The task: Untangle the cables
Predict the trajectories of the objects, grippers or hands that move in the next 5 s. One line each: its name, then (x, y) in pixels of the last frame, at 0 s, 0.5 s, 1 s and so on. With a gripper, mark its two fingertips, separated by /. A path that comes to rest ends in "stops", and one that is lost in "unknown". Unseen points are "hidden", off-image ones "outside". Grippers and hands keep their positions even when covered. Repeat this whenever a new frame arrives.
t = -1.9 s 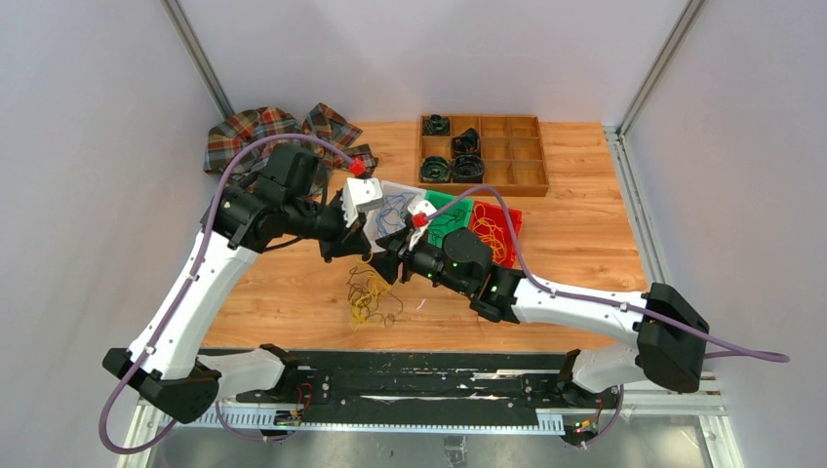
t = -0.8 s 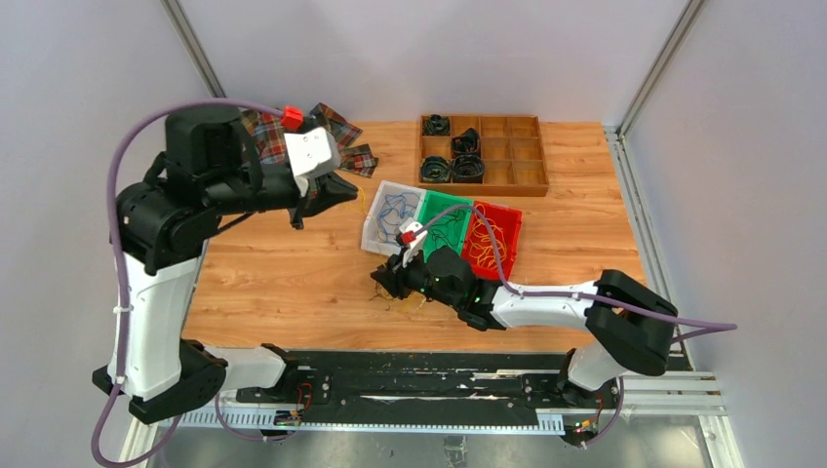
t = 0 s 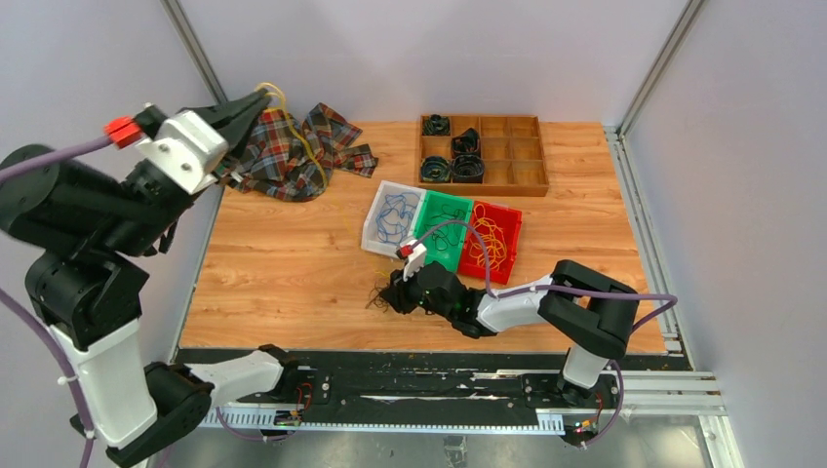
yellow cable: (322, 186) (276, 162) (294, 174) (294, 175) (294, 175) (326, 204) (344, 238) (360, 277) (374, 306) (376, 298) (378, 291)
thin dark brown cable: (384, 297) (385, 301) (384, 301) (383, 299) (382, 297) (361, 279) (362, 288) (370, 305) (376, 317) (375, 313) (375, 309)
robot's left gripper: (273, 91)/(273, 91) (133, 8)/(133, 8) (202, 44)/(202, 44) (221, 60)/(221, 60) (225, 65)/(225, 65) (269, 143)/(269, 143) (312, 232)/(326, 250) (354, 263)/(362, 287) (366, 278)/(366, 278) (369, 278)/(369, 278) (371, 257)/(371, 257)
robot's right gripper: (380, 293)/(385, 289) (380, 295)/(386, 290) (371, 282)/(382, 272) (350, 291)/(362, 272) (336, 269)/(341, 260) (355, 246)/(355, 245) (363, 255)/(364, 254) (357, 267)/(357, 266) (351, 270)/(351, 269) (362, 266)/(365, 249) (379, 282)/(383, 264)

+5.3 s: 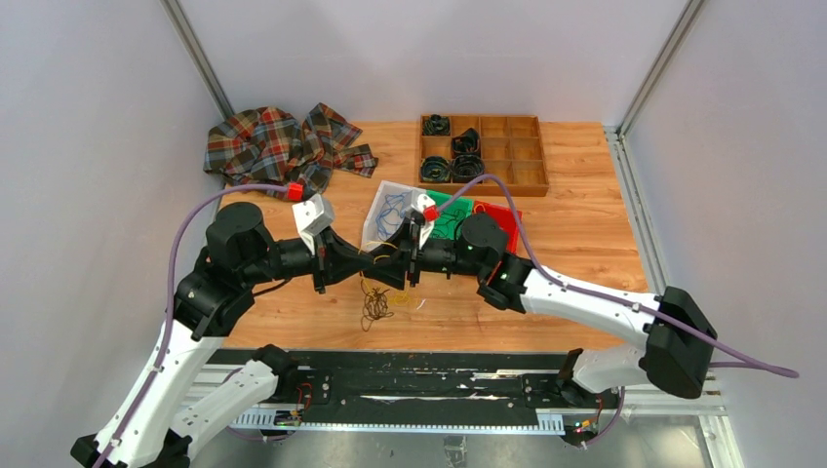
yellow cable: (380, 286) (378, 284) (379, 276) (376, 263) (364, 267) (378, 273) (371, 258) (361, 233) (325, 169) (318, 151) (362, 220)
thin dark brown cable: (375, 306) (370, 297) (375, 284) (377, 272) (364, 281) (379, 287) (371, 294) (366, 299) (360, 281) (351, 277) (351, 277)
robot's left gripper: (375, 261)/(375, 261) (377, 253)/(377, 253) (365, 220)/(365, 220) (358, 208)/(358, 208) (359, 210)/(359, 210) (359, 211)/(359, 211) (363, 205)/(363, 205) (347, 171)/(347, 171) (293, 82)/(293, 82) (289, 78)/(289, 78) (348, 162)/(348, 162)
robot's right gripper: (360, 272)/(363, 259) (346, 277)/(347, 270) (374, 297)/(376, 293) (396, 261)/(408, 244) (389, 262)/(399, 242) (355, 264)/(359, 247) (338, 277)/(338, 272) (345, 288)/(346, 285) (360, 303)/(361, 299) (368, 291)/(377, 277) (378, 220)/(402, 189)

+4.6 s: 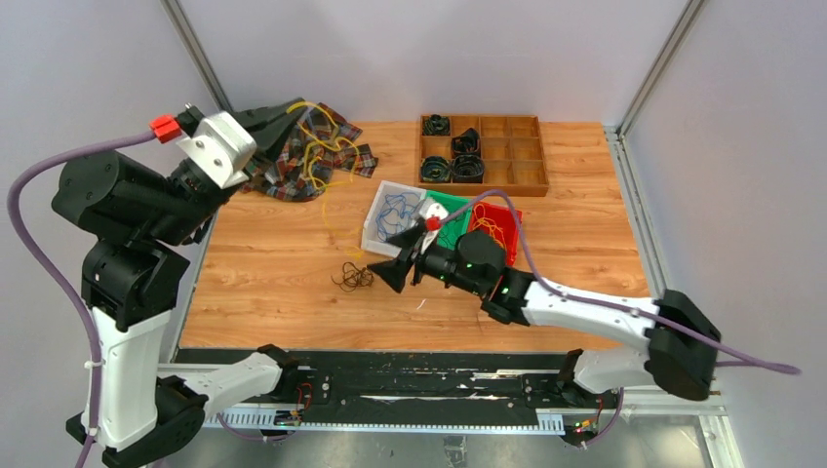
yellow cable: (324, 155) (377, 246) (367, 256) (379, 250) (416, 227) (465, 197) (471, 208) (476, 222) (481, 235) stops
robot's left gripper: (308, 101)/(308, 101) (357, 174)/(357, 174) (358, 188)/(358, 188) (361, 192)/(361, 192) (360, 194)/(360, 194) (355, 216)/(372, 261) (328, 229)/(349, 268) (325, 233)/(347, 271) (317, 228)/(341, 264) (310, 224)/(336, 256) (308, 219)/(335, 251)
robot's right gripper: (368, 265)/(384, 241) (377, 227)/(399, 194) (386, 262)/(398, 219) (354, 262)/(364, 220) (345, 232)/(345, 231) (450, 162)/(451, 162) (484, 159)/(485, 159) (499, 193)/(500, 193) (495, 213)/(496, 213) (500, 232)/(508, 232) (499, 220)/(522, 221)

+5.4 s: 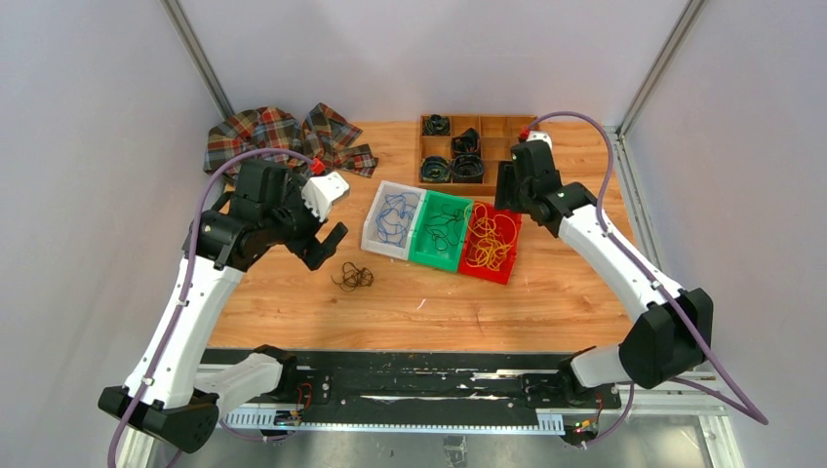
robot's left gripper: (308, 219)/(335, 250) (310, 220)/(337, 251) (310, 219)/(337, 251) (315, 233)/(339, 264) (328, 251)/(345, 273) (345, 268)/(349, 272) (349, 250)/(349, 250) (347, 260)/(347, 260) (349, 266)/(349, 266) (343, 263)/(343, 263) (334, 252)/(339, 263)
robot's right gripper: (501, 199)/(524, 200) (474, 195)/(493, 196) (487, 215)/(490, 215) (490, 213)/(500, 213) (484, 204)/(504, 203) (477, 213)/(485, 212) (420, 232)/(433, 225) (360, 264)/(371, 251) (352, 257)/(360, 248) (378, 256)/(379, 255) (390, 260)/(391, 259)

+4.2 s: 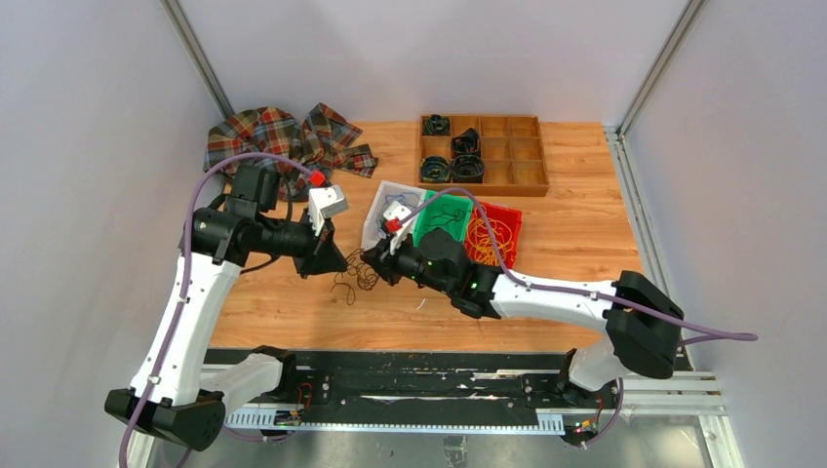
thin dark brown cable: (354, 275) (361, 276) (367, 277) (373, 278) (372, 278) (369, 284) (365, 286) (358, 286) (353, 286) (352, 288) (350, 292)
robot's left gripper: (348, 267)/(348, 267) (338, 257)/(338, 257) (337, 250)/(347, 273) (348, 248)/(357, 280) (354, 259)/(363, 278) (355, 245)/(366, 266) (357, 263)/(359, 267) (348, 266)/(348, 266) (345, 265)/(345, 265) (345, 254)/(353, 274) (348, 264)/(348, 265)
robot's right gripper: (361, 255)/(363, 253) (385, 258)/(386, 257) (385, 263)/(386, 262) (370, 261)/(371, 260) (368, 258)/(369, 258) (367, 261)/(368, 260) (364, 266)/(365, 265) (355, 276)/(355, 275) (355, 268)/(356, 267) (354, 270)/(355, 269) (351, 275)/(351, 274)

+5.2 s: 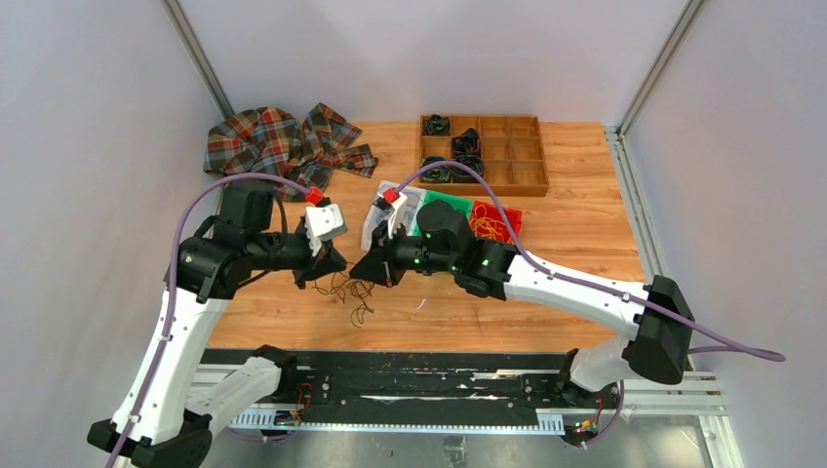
thin dark brown cable: (349, 293) (354, 283) (359, 273) (350, 266) (352, 260) (346, 235) (252, 190) (155, 143) (258, 215) (328, 228) (330, 231)
robot's left gripper: (347, 266)/(347, 266) (354, 272)/(354, 272) (351, 253)/(351, 253) (336, 223)/(336, 223) (309, 185)/(309, 185) (251, 108)/(251, 108) (164, 30)/(164, 30) outside (168, 28)/(168, 28) (207, 49)/(207, 49) (235, 69)/(235, 69)
robot's right gripper: (350, 272)/(351, 271) (348, 253)/(355, 244) (353, 270)/(360, 260) (364, 285)/(371, 275) (376, 294)/(381, 288) (385, 297)/(391, 292) (387, 298)/(395, 290) (392, 303)/(399, 296) (334, 237)/(349, 213) (339, 264)/(346, 246) (346, 267)/(363, 239)

